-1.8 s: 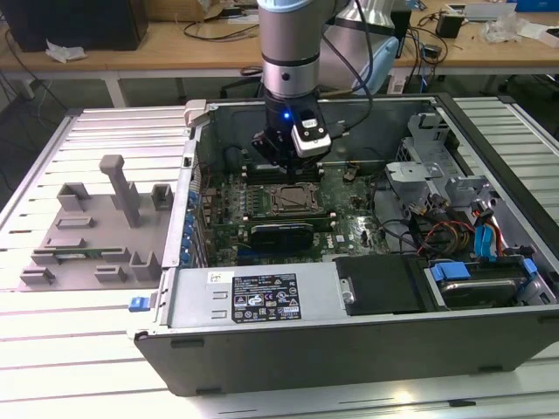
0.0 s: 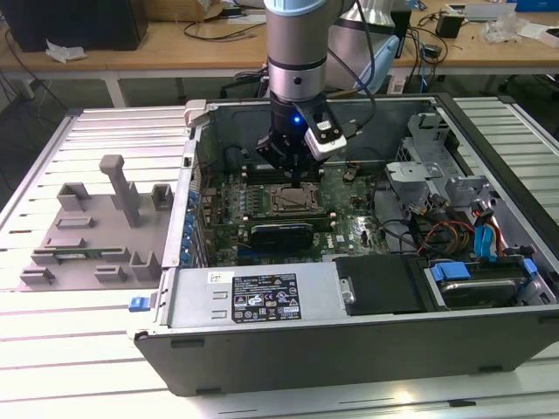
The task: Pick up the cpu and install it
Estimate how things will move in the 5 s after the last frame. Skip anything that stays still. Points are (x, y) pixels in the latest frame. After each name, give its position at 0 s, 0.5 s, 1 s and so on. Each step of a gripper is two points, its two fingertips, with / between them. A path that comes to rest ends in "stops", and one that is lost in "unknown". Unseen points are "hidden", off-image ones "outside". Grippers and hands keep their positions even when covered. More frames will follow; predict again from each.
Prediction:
gripper: (297, 186)/(297, 186) (297, 183)/(297, 183) (297, 183)/(297, 183) (297, 182)/(297, 182) (297, 182)/(297, 182) (297, 183)/(297, 183) (298, 187)/(298, 187) (299, 191)/(298, 191) (299, 197)/(299, 197) (300, 201)/(299, 201) (295, 202)/(295, 202)

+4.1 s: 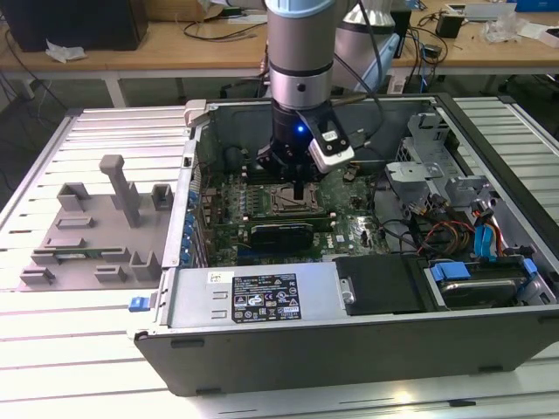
gripper: (300, 198)/(299, 198) (299, 201)/(299, 201) (294, 202)/(294, 202) (293, 202)/(293, 202) (290, 204)/(290, 204) (287, 205)/(287, 205) (283, 207)/(283, 207) stops

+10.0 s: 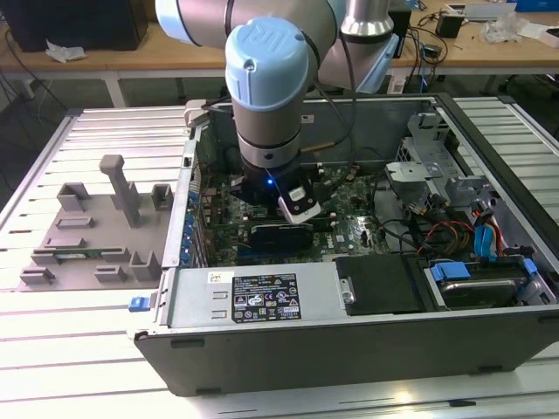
gripper: (273, 211)/(272, 211) (272, 210)/(271, 210) (271, 210)/(271, 210) (272, 208)/(271, 208) (272, 203)/(272, 203) (274, 202)/(274, 202) (288, 202)/(287, 202) (299, 199)/(298, 199) (299, 191)/(298, 191) stops

